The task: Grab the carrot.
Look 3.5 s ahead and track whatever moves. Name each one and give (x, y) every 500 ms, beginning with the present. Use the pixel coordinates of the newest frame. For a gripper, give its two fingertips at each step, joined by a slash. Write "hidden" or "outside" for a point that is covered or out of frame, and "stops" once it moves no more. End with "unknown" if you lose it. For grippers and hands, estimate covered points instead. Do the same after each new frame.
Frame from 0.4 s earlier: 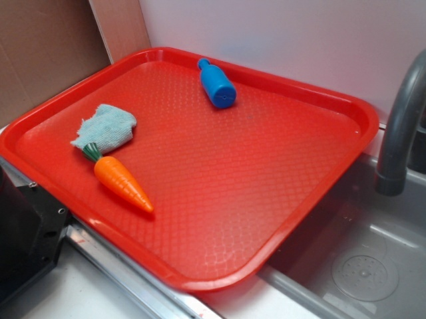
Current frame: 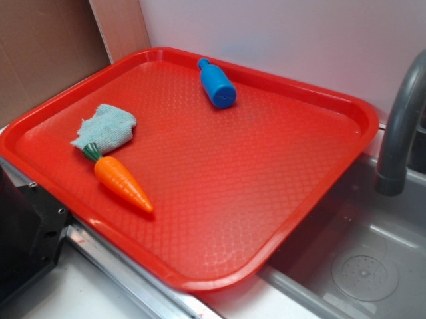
orange toy carrot: (118, 179) (118, 179) (118, 179) (120, 179) (129, 175) (138, 159) (124, 104) (111, 50)
robot's right gripper: outside (12, 32)/(78, 30) (78, 116)/(142, 95) (108, 181)/(153, 150) (115, 201)/(160, 173) (129, 203)/(162, 183) (120, 178)/(159, 166) (113, 68)/(156, 65)

